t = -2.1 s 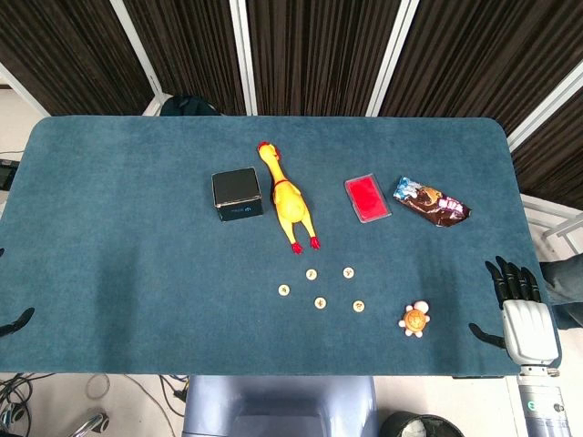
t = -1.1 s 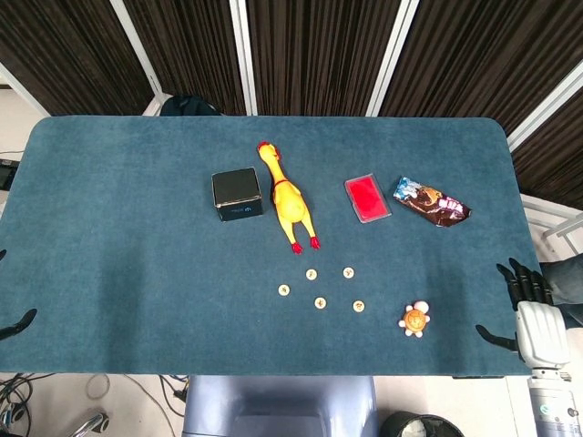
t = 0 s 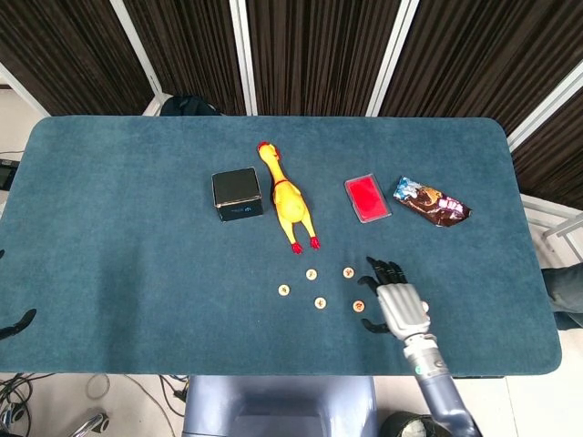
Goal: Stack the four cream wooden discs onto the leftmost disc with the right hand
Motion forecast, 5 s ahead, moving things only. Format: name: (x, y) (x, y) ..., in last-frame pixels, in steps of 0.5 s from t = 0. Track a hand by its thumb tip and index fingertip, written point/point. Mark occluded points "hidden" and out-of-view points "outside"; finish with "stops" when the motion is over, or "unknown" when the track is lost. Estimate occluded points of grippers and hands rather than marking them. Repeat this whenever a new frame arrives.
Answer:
cream wooden disc: (320, 303) (320, 303) (320, 303) (320, 303) (320, 302) (319, 301) (308, 295) (283, 289) (277, 288) (280, 291) (283, 290)
right robot hand: (362, 320)/(358, 281) (333, 316)/(330, 287) (321, 311)/(318, 288) (318, 311)/(317, 293) (319, 309)/(318, 294) (318, 308)/(317, 294) (308, 303)/(305, 288) (283, 296)/(280, 282) (277, 295)/(273, 281) (280, 298)/(276, 284) (283, 297)/(280, 283)

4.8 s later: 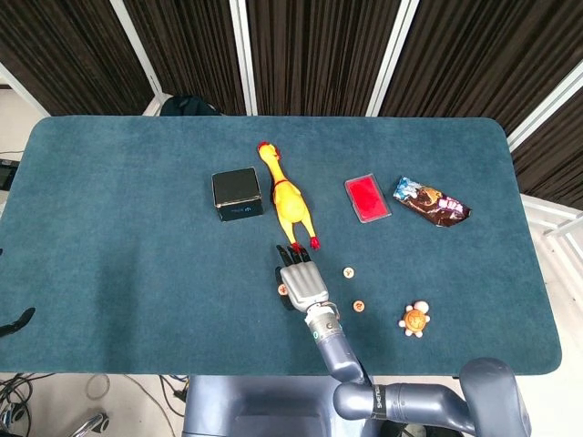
right robot hand: (283, 297)/(280, 283) (283, 298)/(280, 283) (284, 297)/(279, 282) (284, 297)/(280, 281) (287, 297)/(281, 279) (289, 297)/(283, 280) (296, 291)/(291, 276) (304, 284)/(301, 269) (310, 283)/(307, 267) stops

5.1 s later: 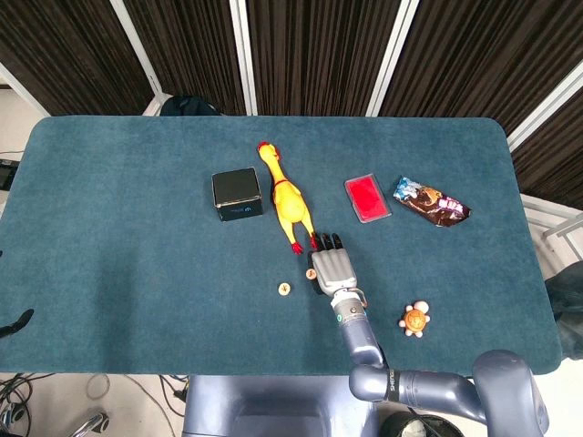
cream wooden disc: (312, 274) (310, 275) (306, 274) (294, 280) (286, 284) stops
right robot hand: (313, 281)/(311, 267) (312, 281)/(309, 267) (308, 281)/(305, 268) (297, 286)/(293, 273) (290, 291)/(285, 277) (289, 292)/(284, 278) (289, 294)/(284, 280) (288, 295)/(283, 281) (288, 295)/(282, 280) (297, 292)/(292, 277) (330, 295)/(325, 278)

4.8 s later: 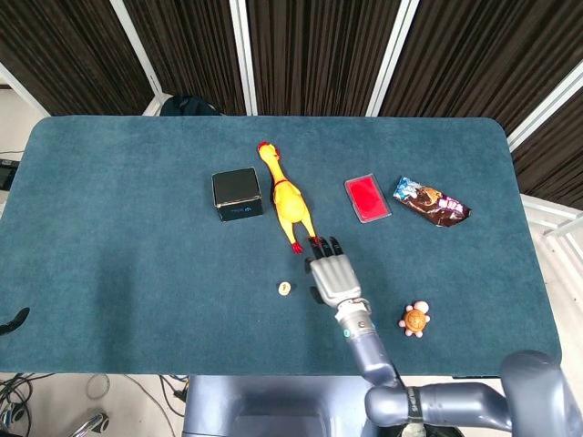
cream wooden disc: hidden (358, 306) (358, 306) (358, 306) (357, 307) (357, 308) (347, 298) (319, 282) (294, 282) (288, 285) (288, 286)
right robot hand: (312, 288)/(307, 272) (355, 305)/(353, 287) (370, 310)/(367, 293) (365, 315)/(363, 300) (361, 316)/(359, 301) (358, 316)/(357, 301) (348, 306)/(347, 291) (322, 289)/(319, 274) (297, 290)/(293, 276) (291, 292)/(287, 278) (291, 293)/(287, 279)

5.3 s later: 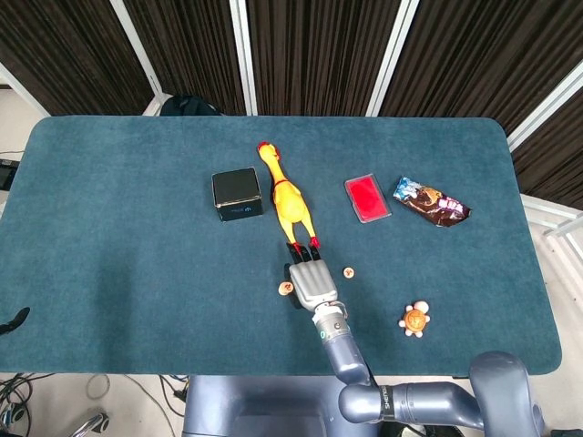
cream wooden disc: (348, 272) (348, 272) (348, 272) (348, 272) (348, 272) (348, 272) (348, 274) (347, 275) (337, 274) (305, 280) (288, 286)
right robot hand: (291, 294)/(287, 280) (289, 294)/(285, 279) (295, 289)/(291, 273) (318, 280)/(314, 264) (351, 278)/(348, 260) (353, 281)/(351, 264) (349, 281)/(348, 267) (347, 283)/(346, 269) (338, 281)/(336, 267) (307, 287)/(304, 273) (290, 293)/(285, 279)

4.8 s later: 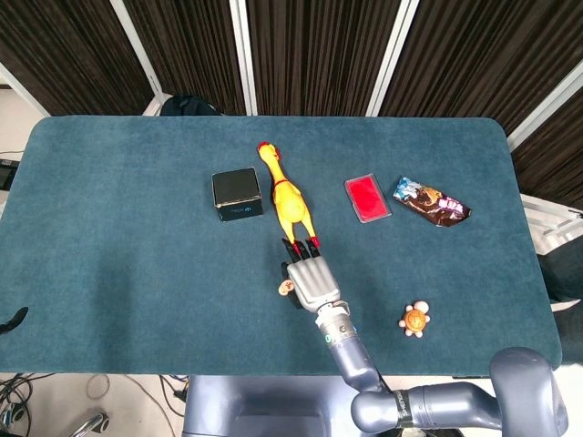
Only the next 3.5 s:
right robot hand: (291, 292)/(286, 278) (289, 295)/(283, 280) (286, 295)/(281, 280) (285, 296)/(279, 281) (286, 295)/(280, 281) (286, 295)/(281, 280) (299, 289)/(291, 268) (338, 266)/(330, 229)

